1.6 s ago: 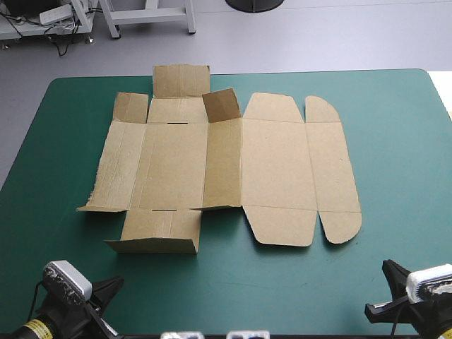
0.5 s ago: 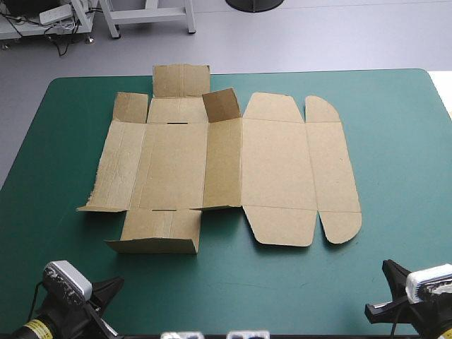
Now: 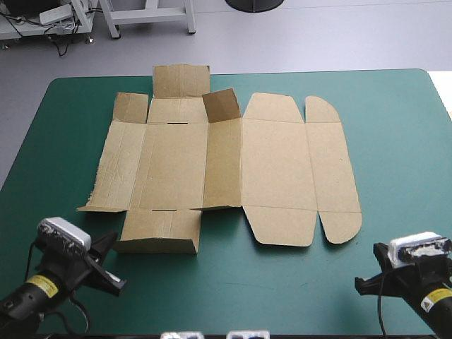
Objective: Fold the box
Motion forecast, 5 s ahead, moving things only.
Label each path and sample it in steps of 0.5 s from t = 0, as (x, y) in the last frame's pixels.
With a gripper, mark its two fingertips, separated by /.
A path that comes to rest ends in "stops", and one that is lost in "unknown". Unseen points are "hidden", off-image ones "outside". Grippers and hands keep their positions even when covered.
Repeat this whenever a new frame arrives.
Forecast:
brown cardboard box: (225, 164) (225, 164) (225, 164) (225, 164) (225, 164) (225, 164) (228, 164) (235, 163) (225, 160) (227, 166) (253, 187)
left gripper: (114, 232)/(117, 235) (88, 202)/(89, 206) (62, 171)/(62, 176) (80, 170)/(79, 176) (83, 172)/(78, 179) (101, 173)/(95, 181) (116, 173)/(111, 179) (125, 173)/(123, 176) (119, 154)/(118, 159) (124, 138)/(122, 142) (159, 137)/(157, 140)
right gripper: (374, 246)/(379, 243) (370, 230)/(375, 227) (365, 215)/(370, 212) (365, 215)/(370, 213) (366, 215)/(371, 213) (367, 215)/(372, 213) (369, 215)/(374, 212) (369, 212)/(374, 210) (369, 212)/(374, 209) (369, 212)/(374, 209) (372, 209)/(377, 206)

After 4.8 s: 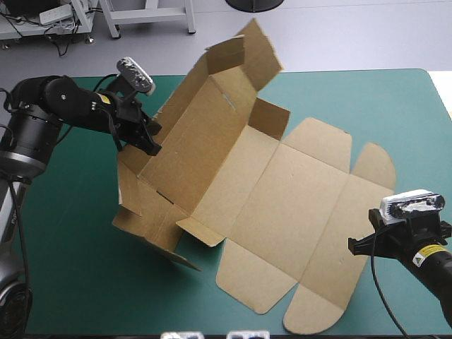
brown cardboard box: (253, 184) (255, 195) (256, 207) (259, 216) (263, 216) (265, 218) (266, 218) (263, 218) (262, 220) (258, 221) (258, 221)
left gripper: (150, 138)/(148, 141) (180, 135)/(179, 139) (210, 132)/(210, 136) (234, 131)/(234, 136) (232, 136)/(232, 141) stops
right gripper: (369, 212)/(374, 209) (378, 204)/(383, 200) (386, 196)/(392, 192) (391, 170)/(397, 166) (379, 94)/(384, 89) (357, 70)/(359, 65) (356, 90)/(358, 86) (359, 122)/(360, 117) (353, 142)/(353, 137) (344, 163)/(345, 159) (348, 165)/(348, 160)

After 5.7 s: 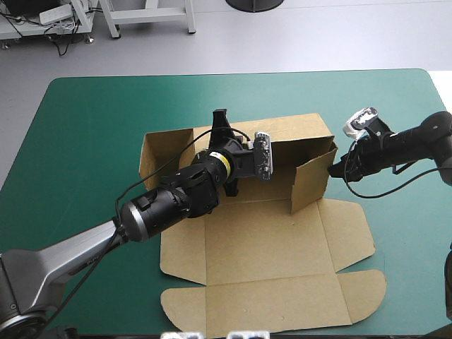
brown cardboard box: (257, 221) (257, 221) (265, 218) (272, 215) (271, 214) (259, 211) (255, 211) (252, 206) (248, 199) stops
left gripper: (232, 138)/(232, 143) (232, 138)/(232, 143) (235, 135)/(238, 149) (237, 131)/(244, 155) (218, 117)/(234, 150) (109, 87)/(138, 103) (54, 111)/(67, 126) (45, 122)/(53, 138) stops
right gripper: (328, 173)/(328, 168) (316, 170)/(315, 165) (318, 160)/(321, 159) (321, 151)/(328, 154) (322, 148)/(328, 151) (309, 141)/(316, 143) (300, 132)/(307, 132) (297, 128)/(307, 127) (295, 126)/(310, 124) (305, 90)/(326, 88) (302, 107)/(322, 108)

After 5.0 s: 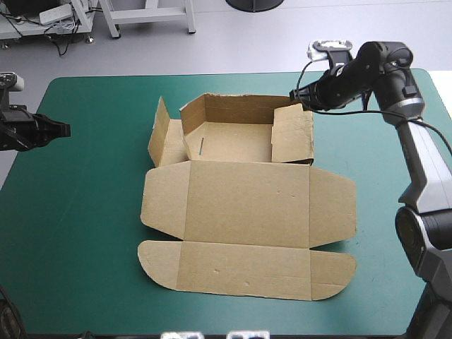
brown cardboard box: (248, 198) (248, 197) (251, 200) (256, 184) (258, 136) (260, 130) (266, 140) (272, 151) (263, 139) (263, 139) (265, 136)
left gripper: (44, 123)/(52, 138) (44, 123)/(52, 138) (44, 123)/(52, 138) (46, 112)/(52, 125) (54, 86)/(57, 93) (81, 81)/(83, 86) (106, 74)/(107, 79) (130, 67)/(132, 72) (150, 82)/(151, 88) (158, 83)/(159, 90) (160, 83)/(161, 89)
right gripper: (302, 108)/(322, 109) (303, 136)/(316, 135) (300, 142)/(309, 141) (307, 118)/(315, 116) (340, 61)/(349, 60) (362, 57)/(371, 56) (356, 67)/(366, 65) (351, 77)/(360, 75) (340, 72)/(350, 70) (336, 70)/(345, 69) (333, 70)/(342, 68)

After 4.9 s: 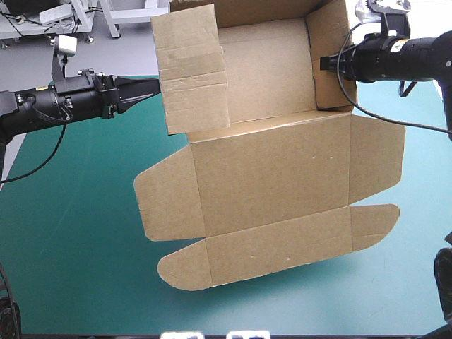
brown cardboard box: (266, 136) (263, 135) (254, 138) (237, 145) (236, 152) (243, 191) (219, 218) (219, 218) (223, 215) stops
left gripper: (160, 83)/(161, 89) (160, 82)/(162, 88) (159, 86)/(160, 92) (153, 95)/(154, 102) (150, 101)/(152, 106) (155, 132)/(163, 134) (153, 149)/(162, 149) (160, 149)/(170, 149) (165, 144)/(183, 147) (157, 130)/(176, 124) (128, 123)/(144, 111)
right gripper: (333, 70)/(343, 69) (332, 69)/(341, 68) (319, 73)/(328, 72) (292, 79)/(301, 77) (289, 85)/(298, 84) (295, 113)/(303, 111) (274, 151)/(282, 149) (276, 155)/(284, 153) (278, 155)/(290, 152) (277, 134)/(296, 131) (281, 116)/(303, 114)

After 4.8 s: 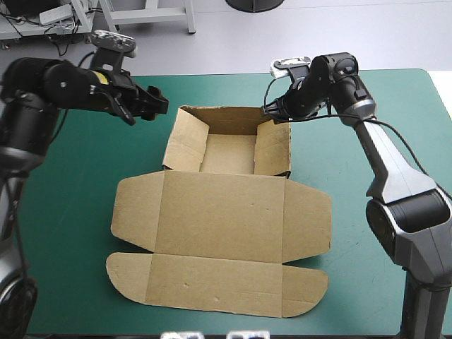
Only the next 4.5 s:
brown cardboard box: (223, 215) (223, 215) (223, 215) (226, 215) (246, 213) (293, 202) (339, 190) (371, 182) stops
left gripper: (150, 117)/(158, 92) (91, 134)/(120, 143) (75, 212)/(104, 223) (75, 234)/(103, 246) (76, 235)/(103, 247) (73, 234)/(100, 247) (70, 232)/(97, 246) (72, 236)/(98, 251) (86, 253)/(107, 266) (101, 270)/(117, 282)
right gripper: (277, 121)/(298, 119) (287, 107)/(310, 107) (286, 129)/(308, 127) (281, 145)/(296, 143) (299, 147)/(307, 145) (353, 135)/(361, 136) (407, 123)/(415, 126) (441, 133)/(451, 137) (435, 189)/(446, 192) (429, 245)/(441, 247)

